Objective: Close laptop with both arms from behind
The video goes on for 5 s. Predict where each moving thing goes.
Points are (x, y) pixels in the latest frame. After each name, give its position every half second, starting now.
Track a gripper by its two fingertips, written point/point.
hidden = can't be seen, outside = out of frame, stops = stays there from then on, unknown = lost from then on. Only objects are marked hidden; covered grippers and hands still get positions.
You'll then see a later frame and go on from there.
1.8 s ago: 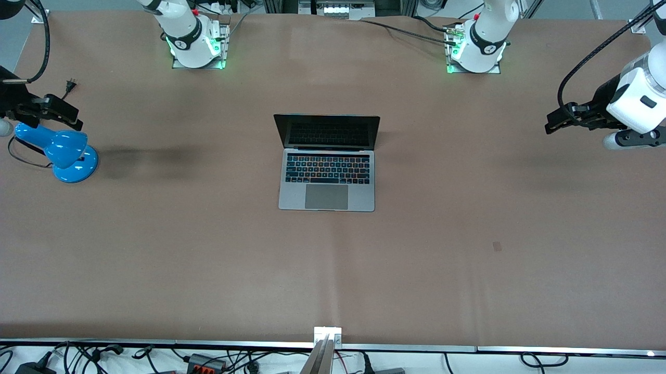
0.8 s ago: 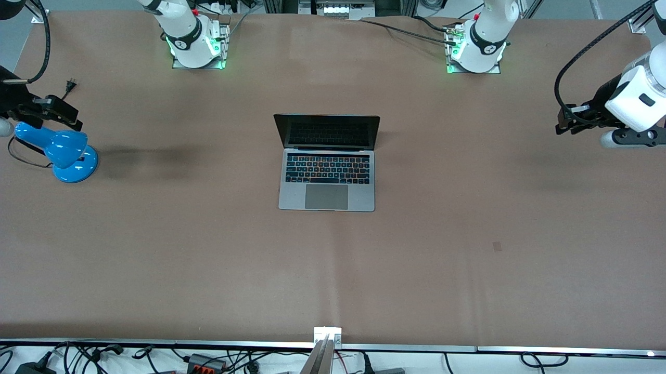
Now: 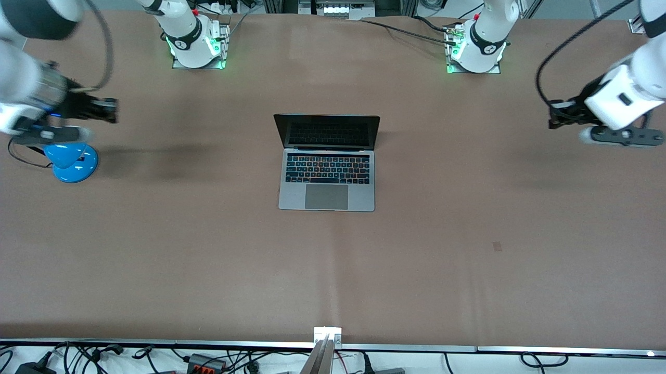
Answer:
silver laptop: (327, 162) (327, 162) (327, 162) (327, 163) (327, 166) (327, 171) (327, 175) stops
robot's left gripper: (550, 126)/(551, 126) (452, 111)/(453, 111) (398, 106)/(398, 106) (376, 111)/(376, 111) (371, 119)/(371, 119) (376, 134)/(376, 134) (373, 143)/(373, 143) (369, 152)/(369, 152) (368, 163)/(368, 163) (366, 171)/(366, 171) (365, 175)/(365, 175)
robot's right gripper: (114, 120)/(114, 120) (196, 113)/(196, 113) (257, 104)/(257, 104) (278, 109)/(279, 109) (279, 115)/(279, 115) (284, 129)/(284, 129) (283, 142)/(283, 142) (286, 158)/(287, 158) (288, 171)/(288, 171) (287, 180)/(288, 180) (289, 185)/(289, 185)

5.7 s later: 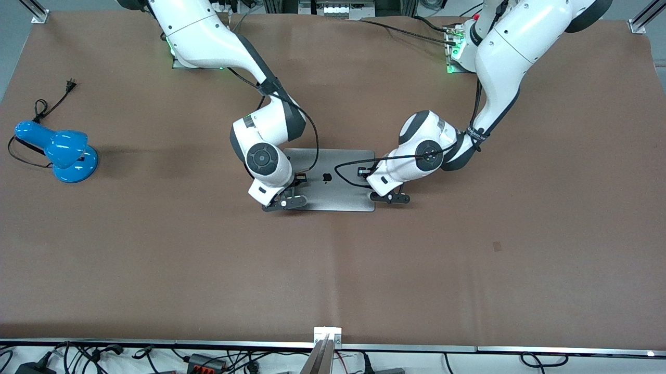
robot's left gripper: (365, 178)/(365, 178) (376, 178)/(376, 178) (412, 173)/(413, 173) (473, 138)/(477, 138) (513, 127)/(524, 125) (524, 130)/(547, 126) (519, 131)/(557, 124) (533, 125)/(572, 123) (526, 122)/(565, 117) stops
robot's right gripper: (289, 186)/(289, 186) (287, 189)/(287, 189) (256, 193)/(257, 193) (229, 186)/(240, 185) (163, 174)/(200, 176) (147, 163)/(186, 166) (74, 171)/(109, 179) (26, 172)/(67, 178) (24, 156)/(66, 160) (34, 139)/(76, 142) (41, 143)/(81, 146)

